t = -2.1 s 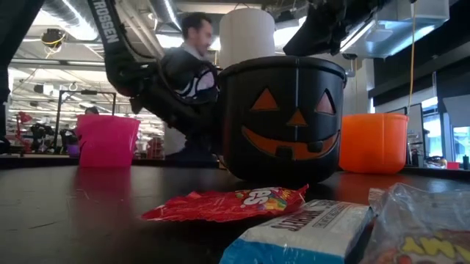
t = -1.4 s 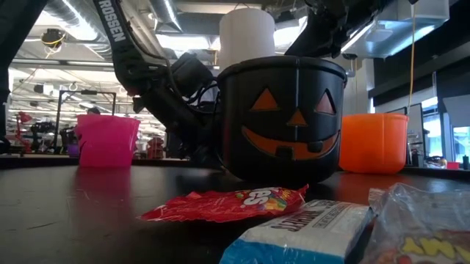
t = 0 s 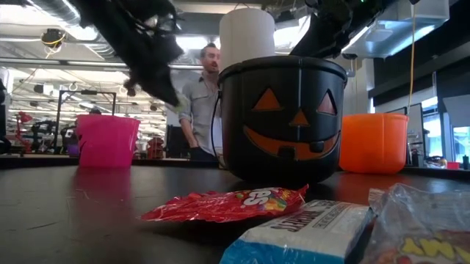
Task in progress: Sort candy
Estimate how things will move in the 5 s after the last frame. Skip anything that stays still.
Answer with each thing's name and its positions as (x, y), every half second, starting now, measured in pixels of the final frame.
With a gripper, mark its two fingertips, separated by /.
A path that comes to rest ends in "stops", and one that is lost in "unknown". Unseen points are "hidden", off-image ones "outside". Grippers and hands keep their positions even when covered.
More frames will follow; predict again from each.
left gripper: (175, 106)/(179, 102) (122, 89)/(125, 85) (107, 96)/(112, 94) (115, 74)/(120, 70) (129, 43)/(134, 39) (163, 17)/(170, 15) (199, 0)/(207, 0) (202, 3)/(208, 0) (205, 5)/(208, 0) (206, 6)/(209, 1) (212, 11)/(216, 3)
right gripper: (284, 62)/(290, 65) (281, 59)/(286, 63) (281, 59)/(286, 62) (289, 43)/(294, 47) (306, 19)/(311, 21) (356, 9)/(363, 11) (400, 21)/(405, 26) outside outside outside outside

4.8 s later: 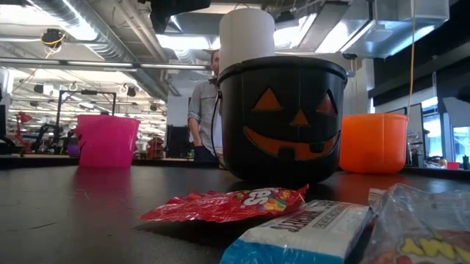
small orange and white candy: hidden hidden hidden (273, 15) (240, 18) (229, 18) (222, 22) (212, 26) (144, 51) hidden hidden
left gripper: (207, 7)/(210, 1) (220, 16)/(225, 4) (233, 24)/(240, 7) (240, 33)/(249, 15) (236, 44)/(247, 30) (236, 48)/(244, 38) (228, 48)/(233, 41) (214, 48)/(217, 42) (141, 67)/(144, 63) (102, 80)/(110, 78) (106, 59)/(117, 55)
right gripper: outside outside outside (268, 7)/(271, 11) (237, 13)/(239, 18) (228, 16)/(230, 21) (239, 14)/(243, 19) (257, 7)/(264, 14) (265, 4)/(273, 17) (265, 2)/(273, 17) (278, 1)/(286, 7)

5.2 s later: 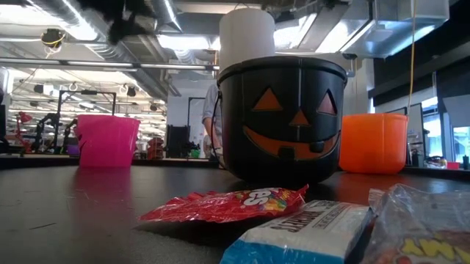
left gripper: (111, 45)/(122, 38) (144, 31)/(152, 25) (178, 17)/(183, 12) (198, 9)/(201, 4) (198, 11)/(201, 6) stops
right gripper: (286, 0)/(294, 0) outside outside outside outside outside (459, 84)/(469, 77) (453, 90)/(468, 84) (435, 133)/(460, 128) (439, 166)/(462, 163) (444, 168)/(457, 165)

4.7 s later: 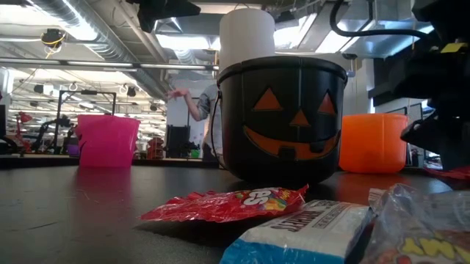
red candy packet: (450, 177) (449, 177) (446, 177) (446, 177) (446, 178) (446, 180) (447, 164) (427, 116) (369, 62) (361, 79) hidden
left gripper: (198, 14)/(201, 9) (198, 14)/(201, 9) (198, 14)/(201, 9) (198, 14)/(201, 9) (198, 14)/(201, 9) (198, 14)/(201, 9) (198, 14)/(201, 9) (198, 14)/(201, 9) (198, 14)/(201, 9) (198, 14)/(201, 9) (201, 3)/(205, 2)
right gripper: (448, 171)/(467, 169) (441, 166)/(449, 162) (420, 105)/(430, 99) (432, 157)/(446, 153) (432, 173)/(459, 170) (438, 179)/(465, 177) (450, 163)/(463, 162) (428, 114)/(438, 114) (371, 59)/(375, 62) (364, 74)/(371, 77) (349, 72)/(357, 78)

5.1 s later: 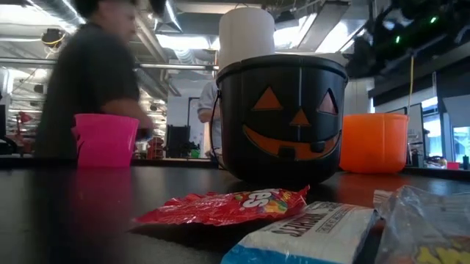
red Skittles packet: (228, 207) (228, 207) (230, 208) (232, 210) (234, 212) (240, 203) (247, 186) (245, 179) (218, 197) (218, 197) (223, 199)
white and blue Hershey's bar: (304, 235) (304, 235) (308, 236) (313, 236) (319, 237) (330, 238) (345, 239) (356, 241) stops
left gripper: (202, 0)/(206, 0) (210, 16)/(224, 0) (209, 59)/(231, 40) (208, 131)/(244, 106) (206, 203)/(256, 173) (213, 212)/(260, 184) (224, 180)/(259, 158) (239, 141)/(263, 129) (227, 127)/(258, 125) (181, 179)/(230, 167) (175, 209)/(230, 187)
right gripper: (345, 70)/(353, 78) (333, 32)/(337, 42) (334, 26)/(336, 37) (334, 28)/(337, 39) (335, 29)/(337, 41) (335, 31)/(337, 42) (336, 32)/(337, 43) stops

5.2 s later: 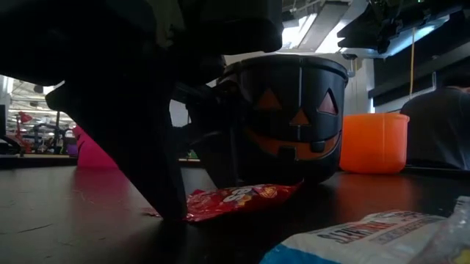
red Skittles packet: (228, 201) (231, 195) (257, 134) (283, 72) (304, 21) (310, 30) (309, 38) (309, 42) (320, 50) (340, 60) (359, 77)
left gripper: (176, 220)/(232, 197) (189, 216)/(220, 194) (224, 152)/(246, 135) (259, 88)/(272, 76) (291, 36)/(300, 28) (300, 43)/(307, 36) (299, 49)/(307, 43) (297, 51)/(306, 46) outside outside outside
right gripper: (336, 34)/(337, 45) (336, 34)/(337, 45) (337, 32)/(337, 44) (337, 30)/(336, 43) (343, 17)/(337, 33) (327, 21)/(322, 38) (318, 32)/(316, 45) (312, 43)/(313, 50) (321, 53)/(324, 58) (342, 63)/(346, 69) (360, 69)/(367, 83)

